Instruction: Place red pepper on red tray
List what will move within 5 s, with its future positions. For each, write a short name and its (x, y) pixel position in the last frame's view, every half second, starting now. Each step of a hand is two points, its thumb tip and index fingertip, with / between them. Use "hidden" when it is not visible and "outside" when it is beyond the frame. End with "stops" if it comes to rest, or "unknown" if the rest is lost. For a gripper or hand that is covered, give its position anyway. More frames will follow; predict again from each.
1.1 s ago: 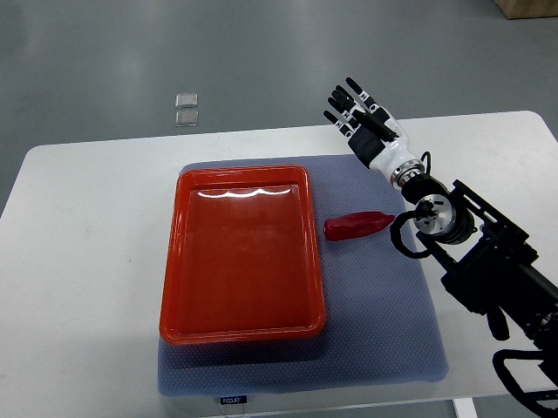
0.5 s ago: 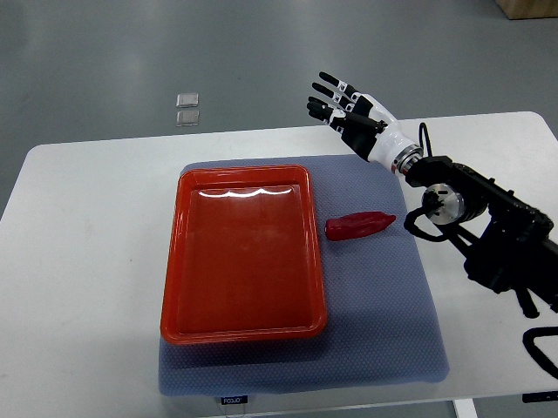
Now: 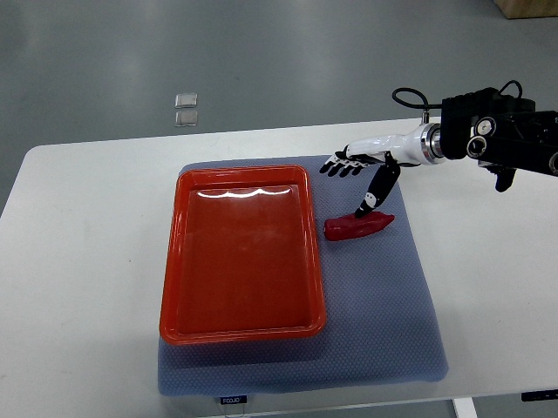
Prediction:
red pepper: (357, 226) (357, 226) (357, 226) (357, 225) (348, 209) (298, 202) (241, 232) (248, 237) (255, 244) (261, 253) (261, 253)
black and white robot hand: (357, 215)/(322, 171) (360, 235)/(324, 194) (364, 244)/(333, 210) (365, 241)/(340, 215) (358, 221)/(337, 200) (307, 213)/(286, 192) (252, 241)/(230, 221) (259, 248)/(238, 227) (251, 244)/(226, 216) (248, 208)/(224, 170) (300, 91)/(308, 55)

